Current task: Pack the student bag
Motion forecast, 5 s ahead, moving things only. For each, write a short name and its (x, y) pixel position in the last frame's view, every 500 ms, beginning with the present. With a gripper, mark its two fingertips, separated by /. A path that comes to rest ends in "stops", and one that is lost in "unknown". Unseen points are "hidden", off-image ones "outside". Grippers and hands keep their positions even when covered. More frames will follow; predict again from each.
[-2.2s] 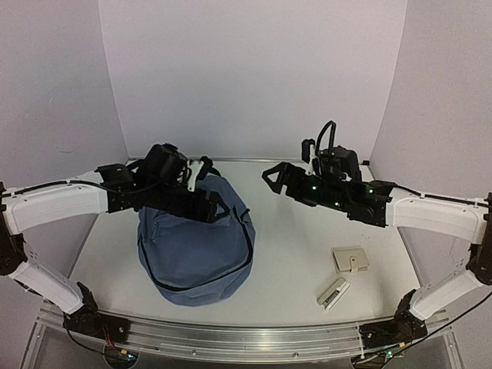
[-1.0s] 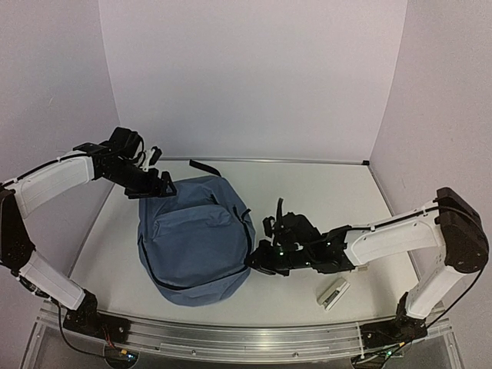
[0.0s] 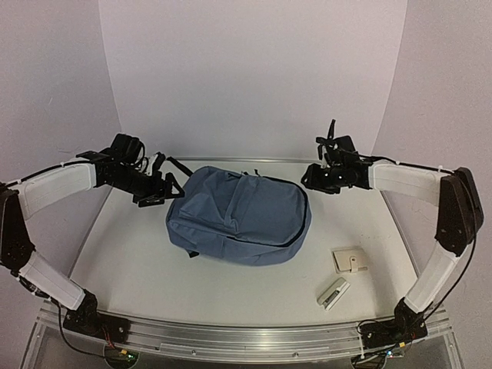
blue backpack: (238, 216) (240, 216) (244, 218) (253, 239) (250, 241) (248, 242) (246, 242) (244, 242) (247, 245) stops
robot's left gripper: (164, 201)/(184, 195) (183, 212)/(195, 210) (195, 215)/(195, 215) (221, 263)/(225, 263) (193, 201)/(212, 200) (201, 200)/(222, 205) (211, 213)/(214, 214) (217, 239)/(220, 239) (207, 235)/(228, 234) (188, 199)/(206, 193) (197, 219)/(212, 212)
robot's right gripper: (304, 181)/(315, 184) (314, 175)/(326, 180) (314, 180)/(327, 187) (313, 224)/(327, 231) (315, 225)/(326, 230) (316, 226)/(320, 229) (312, 225)/(312, 225) (294, 208)/(294, 208) (281, 192)/(295, 198) (263, 177)/(276, 183) (221, 220)/(232, 225)

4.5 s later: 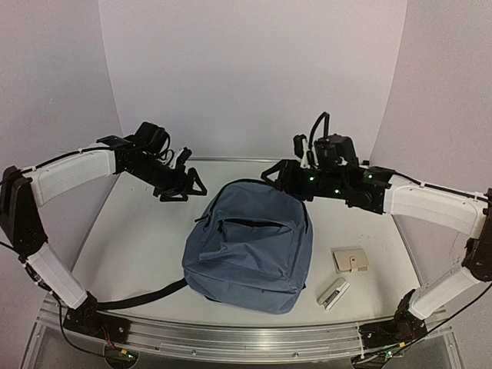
robot's left gripper: (188, 199)/(206, 193) (197, 219)/(212, 212) (205, 226)/(214, 220) (213, 229)/(216, 227) (215, 229)/(215, 229) stops
robot's right gripper: (263, 177)/(276, 183) (221, 220)/(232, 225) (218, 229)/(227, 232) (217, 232)/(224, 234) (224, 231)/(225, 231) (229, 222)/(233, 224) (225, 223)/(225, 223) (238, 215)/(238, 215) (233, 215)/(241, 217) (221, 226)/(232, 228) (228, 225)/(232, 226)

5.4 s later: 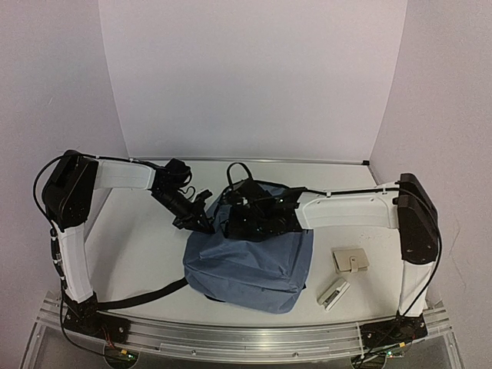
robot's left gripper: (211, 232)/(211, 232) (212, 230)/(212, 230) (210, 236)/(210, 235) (213, 245)/(223, 242) (219, 267)/(225, 266) (211, 273)/(216, 272) (212, 273)/(217, 272) (211, 274)/(216, 273) (197, 260)/(210, 256) (188, 239)/(208, 231) (198, 219)/(220, 212)
robot's right gripper: (239, 222)/(239, 222) (251, 219)/(252, 219) (243, 245)/(245, 246) (244, 256)/(247, 257) (230, 247)/(239, 248) (219, 237)/(230, 238) (218, 241)/(232, 239) (230, 240)/(238, 239) (249, 236)/(254, 236) (265, 234)/(271, 235) (265, 234)/(271, 235)

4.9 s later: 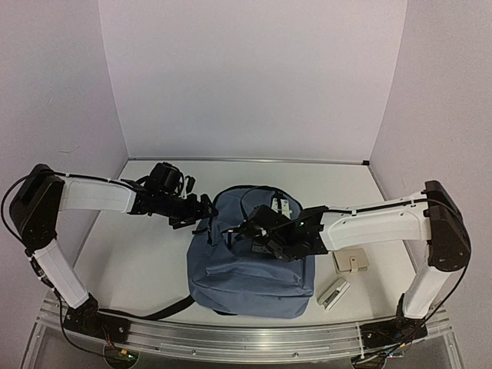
blue backpack: (251, 254) (247, 256) (243, 259) (243, 260) stops
robot's left gripper: (195, 221)/(217, 213) (215, 216)/(215, 216) (189, 235)/(189, 234) (188, 232)/(188, 232) (187, 232)/(188, 232) (187, 232)/(187, 232) (184, 234)/(184, 233) (183, 235)/(183, 235) (183, 234)/(183, 234) (183, 214)/(204, 211) (221, 223)/(240, 233)
robot's right gripper: (265, 234)/(271, 235) (265, 235)/(272, 236) (223, 233)/(237, 232) (212, 261)/(224, 259) (214, 258)/(223, 256) (222, 255)/(222, 255) (238, 246)/(238, 246) (272, 236)/(272, 236) (288, 229)/(288, 229) (295, 223)/(329, 226) (313, 239)/(339, 252)

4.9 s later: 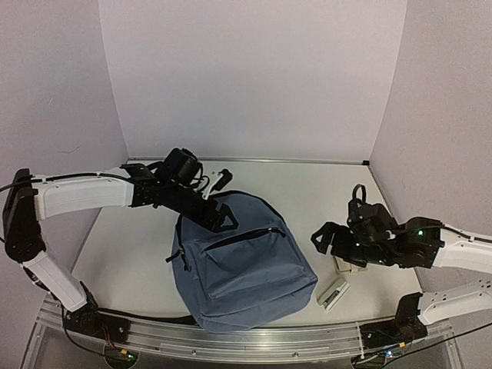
blue backpack: (241, 263) (241, 263) (241, 263) (239, 262) (235, 260) (226, 251) (231, 242) stops
robot's left gripper: (218, 217)/(237, 226) (229, 228)/(246, 239) (234, 232)/(239, 236) (234, 231)/(234, 231) (228, 227)/(229, 227) (215, 223)/(215, 223) (223, 225)/(223, 225) stops
robot's right gripper: (313, 238)/(341, 249) (306, 258)/(328, 271) (301, 271)/(314, 279) (302, 273)/(314, 281) (301, 278)/(310, 284) (294, 239)/(294, 239) (285, 185)/(299, 190) (254, 193)/(278, 193) (225, 235)/(250, 230) (244, 231)/(262, 228) (253, 215)/(254, 215)

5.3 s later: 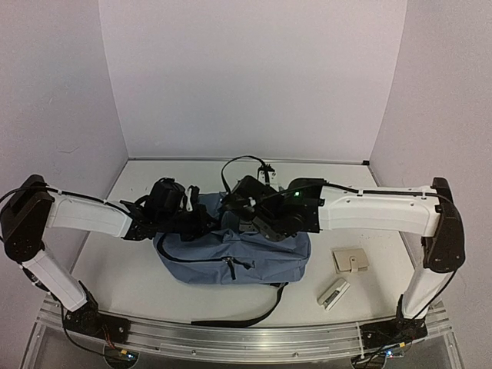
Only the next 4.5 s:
white stapler: (333, 294) (333, 294) (333, 294) (333, 294) (333, 294) (333, 294) (331, 290) (327, 280) (323, 270) (296, 217)
robot's left gripper: (217, 225)/(217, 225) (210, 227)/(210, 227) (204, 227)/(213, 222) (174, 199)/(197, 188) (127, 187)/(151, 177) (125, 186)/(150, 178) (125, 186)/(150, 178) (125, 186)/(150, 179) (165, 196)/(185, 189) (235, 213)/(255, 212)
robot's right gripper: (258, 211)/(258, 211) (266, 213)/(266, 213) (263, 195)/(284, 199) (294, 215)/(325, 224) (326, 259)/(350, 276) (331, 277)/(353, 292) (329, 279)/(346, 290) (327, 277)/(337, 283) (323, 260)/(332, 266) (303, 198)/(311, 207)

